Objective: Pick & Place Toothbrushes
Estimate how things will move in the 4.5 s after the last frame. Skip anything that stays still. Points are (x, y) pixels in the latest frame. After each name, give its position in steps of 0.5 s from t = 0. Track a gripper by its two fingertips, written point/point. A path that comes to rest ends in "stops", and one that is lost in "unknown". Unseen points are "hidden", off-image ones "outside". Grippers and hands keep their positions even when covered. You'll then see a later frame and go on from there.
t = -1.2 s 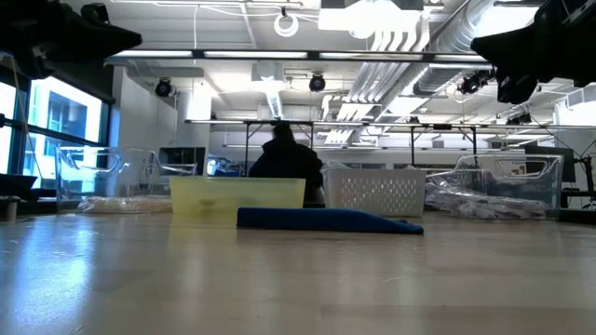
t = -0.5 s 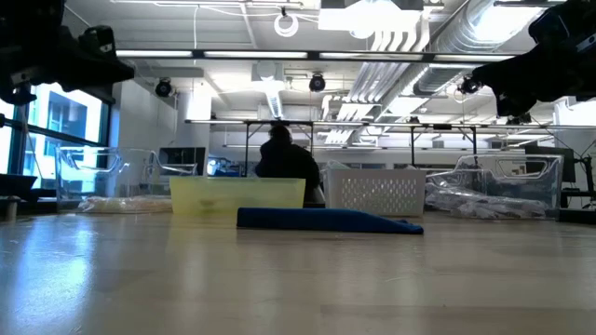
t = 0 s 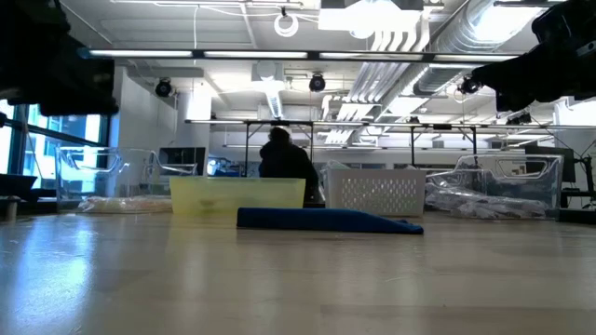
robot's left gripper: (119, 105)/(119, 105) (110, 121)/(109, 121) (137, 79)/(136, 79) (138, 76)/(137, 76) (135, 83)/(135, 83) (148, 73)/(148, 73) (146, 84)/(146, 84) stops

